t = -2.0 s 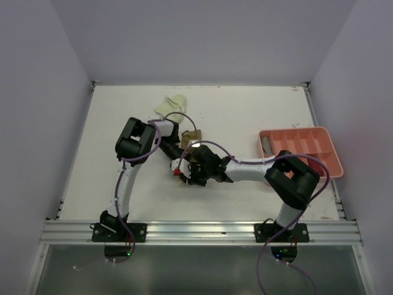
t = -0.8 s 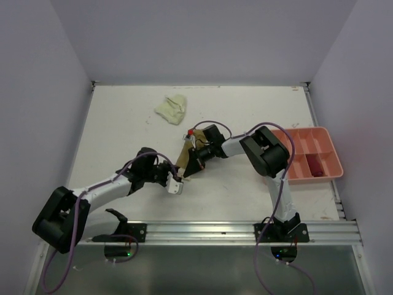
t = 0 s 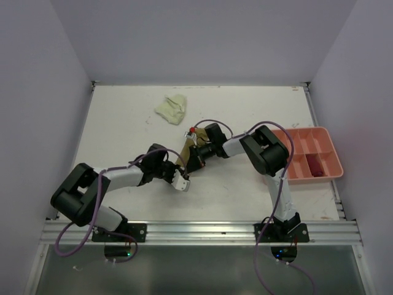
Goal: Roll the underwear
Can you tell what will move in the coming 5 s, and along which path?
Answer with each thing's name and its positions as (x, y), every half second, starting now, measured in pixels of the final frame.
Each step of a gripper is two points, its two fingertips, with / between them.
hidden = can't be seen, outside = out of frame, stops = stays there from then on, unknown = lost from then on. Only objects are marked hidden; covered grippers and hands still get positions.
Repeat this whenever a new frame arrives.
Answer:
olive-brown underwear: (191, 153) (189, 152) (190, 156) (186, 162) stops
robot's left gripper: (181, 170)/(181, 171) (180, 175)/(180, 176) (188, 179)/(188, 179) (186, 185)/(186, 185) (186, 186)/(186, 186) (185, 186)/(185, 186) (180, 161)/(180, 165) (158, 155)/(160, 166) (176, 172)/(175, 183) (180, 175)/(178, 183) (179, 182)/(179, 182)
robot's right gripper: (184, 173)/(184, 173) (208, 138)/(212, 134) (227, 126)/(236, 108) (203, 187)/(201, 174) (190, 192)/(187, 180) (187, 185)/(187, 183) (187, 179)/(187, 179) (186, 181)/(185, 180) (184, 180)/(184, 180) (186, 181)/(186, 181) (189, 167)/(190, 164)

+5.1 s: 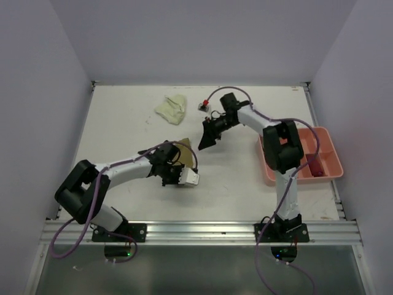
olive-brown underwear: (184, 160) (185, 162) (182, 166) (182, 167) (181, 166) (180, 166) (180, 166) (181, 167) (183, 167) (186, 169) (184, 170)
robot's left gripper: (180, 184)/(180, 184) (182, 182)/(182, 182) (180, 187)/(180, 187) (180, 187)/(180, 187) (178, 183)/(177, 185) (146, 141)/(150, 150) (167, 176)/(166, 190) (177, 177)/(176, 188) (176, 183)/(176, 184) (182, 185)/(182, 186) (182, 186)/(182, 186)
robot's right gripper: (199, 149)/(200, 144) (209, 152)/(210, 140) (194, 183)/(192, 169) (186, 191)/(184, 184) (182, 187)/(181, 185) (182, 185)/(181, 184) (181, 183)/(181, 183) (180, 181)/(180, 181) (180, 173)/(181, 174) (203, 139)/(206, 130) (201, 182)/(200, 170)

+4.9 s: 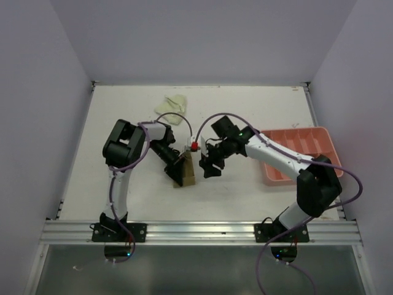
olive-brown underwear: (184, 170) (181, 173) (180, 172) (179, 171) (178, 171) (179, 171) (180, 172) (182, 173) (183, 175) (182, 179) (181, 181)
robot's left gripper: (183, 185)/(183, 185) (181, 188)/(181, 188) (181, 188)/(181, 188) (167, 150)/(168, 155) (159, 168)/(160, 181) (175, 178)/(173, 191) (176, 180)/(176, 182) (180, 187)/(180, 188) stops
robot's right gripper: (205, 176)/(204, 165) (187, 191)/(183, 176) (185, 187)/(184, 185) (182, 187)/(182, 185) (181, 185)/(181, 184) (180, 184)/(180, 184) (181, 184)/(181, 184) (188, 165)/(190, 164) (208, 153)/(209, 147) (195, 186)/(193, 170) (185, 193)/(183, 184)

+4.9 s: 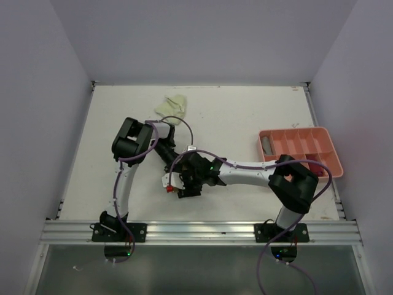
robot's left gripper: (181, 187)/(181, 187) (179, 187)/(179, 187) (179, 187)/(179, 187) (178, 186)/(178, 186) (154, 135)/(157, 146) (170, 173)/(170, 187) (177, 178)/(176, 184) (180, 178)/(180, 182) (183, 177)/(183, 181) (184, 180)/(184, 181) (183, 183)/(183, 183)
robot's right gripper: (186, 195)/(183, 184) (185, 196)/(181, 181) (184, 192)/(181, 177) (181, 186)/(181, 185) (179, 182)/(179, 180) (179, 180)/(179, 180) (180, 182)/(180, 181) (183, 180)/(183, 179) (200, 139)/(203, 136) (204, 162)/(204, 153) (190, 188)/(187, 176)

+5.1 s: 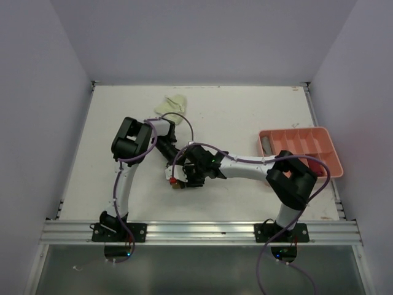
olive-brown underwear: (184, 181) (179, 180) (178, 178) (179, 178) (180, 178) (185, 173) (189, 168) (189, 167) hidden hidden hidden
robot's left gripper: (183, 183)/(183, 183) (177, 174)/(177, 177) (154, 149)/(157, 162) (172, 169)/(171, 184) (174, 176)/(173, 179) (180, 172)/(180, 175) (184, 169)/(184, 172) stops
robot's right gripper: (189, 185)/(187, 179) (183, 182)/(182, 180) (181, 178)/(181, 177) (181, 177)/(181, 177) (182, 178)/(182, 177) (207, 148)/(209, 141) (211, 172)/(210, 164) (195, 185)/(193, 173) (194, 184)/(191, 169) (189, 179)/(187, 164) (188, 177)/(186, 163)

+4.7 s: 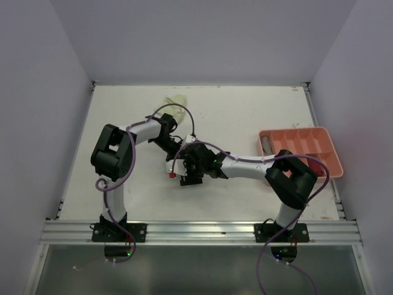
olive-brown underwear: hidden hidden hidden hidden (186, 165) (183, 164) (202, 150) (261, 120) (284, 135) (285, 142) (278, 143)
robot's left gripper: (184, 169)/(184, 171) (184, 169)/(183, 171) (184, 169)/(183, 171) (184, 169)/(183, 170) (184, 167)/(183, 169) (178, 157)/(179, 161) (150, 113)/(161, 129) (150, 117)/(164, 132) (154, 118)/(170, 132) stops
robot's right gripper: (189, 178)/(187, 163) (188, 176)/(186, 162) (189, 176)/(187, 161) (189, 172)/(188, 159) (189, 168)/(188, 163) (186, 167)/(185, 162) (199, 157)/(201, 153) (258, 119)/(263, 116) (288, 131)/(293, 128) (284, 141)/(290, 138) (275, 142)/(280, 139)

